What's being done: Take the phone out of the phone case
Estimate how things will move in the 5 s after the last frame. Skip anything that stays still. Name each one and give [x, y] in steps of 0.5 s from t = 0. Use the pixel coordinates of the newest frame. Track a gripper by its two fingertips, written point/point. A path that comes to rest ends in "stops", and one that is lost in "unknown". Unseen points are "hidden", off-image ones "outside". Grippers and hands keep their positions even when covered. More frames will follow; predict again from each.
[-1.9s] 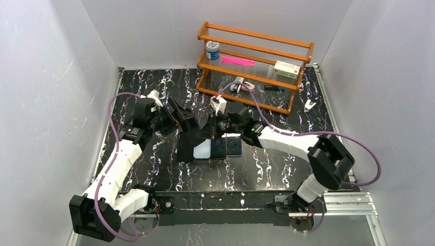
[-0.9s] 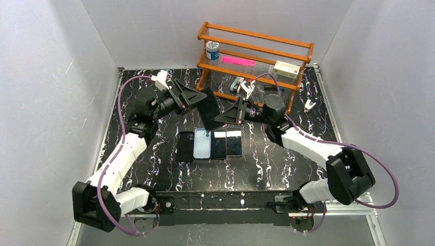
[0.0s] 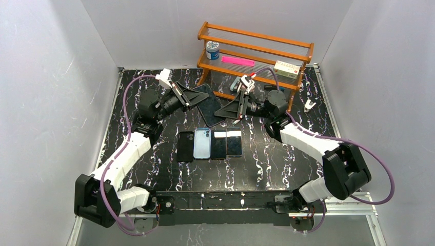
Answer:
dark smartphone with purple edge: [209, 105] [209, 101] [210, 99] [211, 99] [211, 99] [210, 98] [208, 95] [208, 98] [203, 101] [204, 106] [206, 110]
black phone case: [209, 105] [209, 101] [210, 99] [211, 99] [211, 99] [210, 98] [208, 95] [208, 98] [203, 101] [204, 106] [206, 110]
left gripper: [209, 96]/[205, 99] [206, 91]/[202, 96] [206, 90]/[203, 95] [207, 92]/[203, 96] [206, 91]/[203, 96] [205, 90]/[202, 94] [204, 86]/[201, 91] [205, 89]/[202, 94] [201, 92]/[198, 97] [206, 97]/[203, 100] [210, 101]/[206, 104]
right gripper: [214, 113]/[218, 116] [213, 115]/[217, 118] [213, 115]/[217, 119] [214, 115]/[218, 118] [215, 115]/[218, 118] [213, 116]/[217, 119] [211, 115]/[216, 118] [217, 114]/[213, 122] [222, 117]/[216, 130] [224, 123]/[220, 137] [223, 125]/[218, 138]

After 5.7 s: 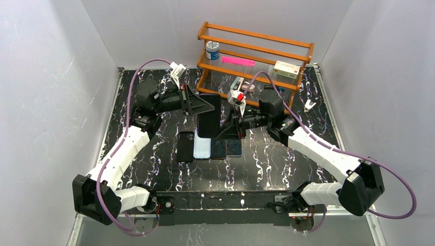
dark smartphone with purple edge: [209, 116] [210, 115] [210, 114] [211, 110] [212, 106] [212, 104] [213, 104] [218, 105] [225, 107] [229, 100] [232, 94]
black phone case: [209, 116] [210, 115] [210, 114] [211, 110] [212, 106] [212, 104] [213, 104] [218, 105] [225, 107] [229, 100] [232, 94]
left gripper: [215, 108]/[211, 110] [216, 106]/[212, 109] [217, 104]/[213, 107] [216, 100]/[212, 103] [215, 96]/[211, 99] [214, 95]/[210, 98] [216, 94]/[211, 97] [221, 95]/[217, 98] [228, 97]/[224, 101] [226, 101]/[223, 105] [224, 107]/[221, 111]
right gripper: [221, 127]/[216, 139] [221, 126]/[216, 138] [221, 126]/[217, 136] [223, 125]/[221, 132] [227, 122]/[225, 127] [229, 120]/[229, 124] [226, 120]/[227, 123] [223, 118]/[226, 121] [225, 114]/[228, 118] [229, 107]/[233, 111] [232, 102]/[236, 105]

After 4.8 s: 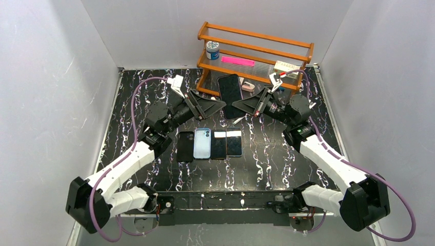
dark smartphone with purple edge: [231, 97] [232, 92] [232, 91] [233, 92] [233, 99] [242, 115] [247, 128] [251, 140] stops
black phone case: [231, 97] [232, 92] [232, 91] [233, 92] [227, 93] [194, 110] [178, 126] [169, 141] [168, 147] stops
left gripper: [226, 103]/[222, 107] [222, 111]/[219, 115] [224, 113]/[220, 119] [226, 105]/[224, 112] [224, 105]/[222, 110] [194, 121]/[190, 123] [179, 134]/[174, 137] [170, 147]/[166, 150] [169, 151]/[164, 154] [171, 149]/[161, 152] [171, 145]/[156, 150]
right gripper: [232, 103]/[235, 107] [233, 99]/[236, 103] [234, 99]/[237, 102] [234, 100]/[237, 103] [234, 106]/[237, 109] [242, 121]/[246, 124] [247, 133]/[251, 136] [251, 143]/[255, 147] [250, 146]/[255, 150] stops

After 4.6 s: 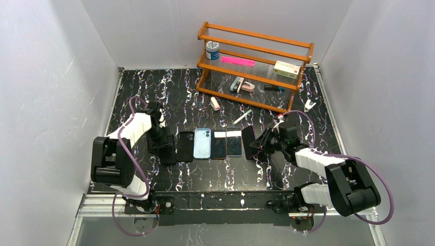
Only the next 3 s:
left gripper: [171, 148]/[160, 152] [171, 143]/[155, 149] [173, 139]/[154, 148] [177, 136]/[156, 146] [166, 128]/[154, 141] [135, 108]/[151, 128] [122, 124]/[134, 139]
right gripper: [249, 145]/[255, 151] [249, 145]/[256, 152] [251, 142]/[258, 153] [253, 140]/[260, 154] [261, 137]/[270, 148] [285, 131]/[298, 137] [299, 138]/[311, 145]

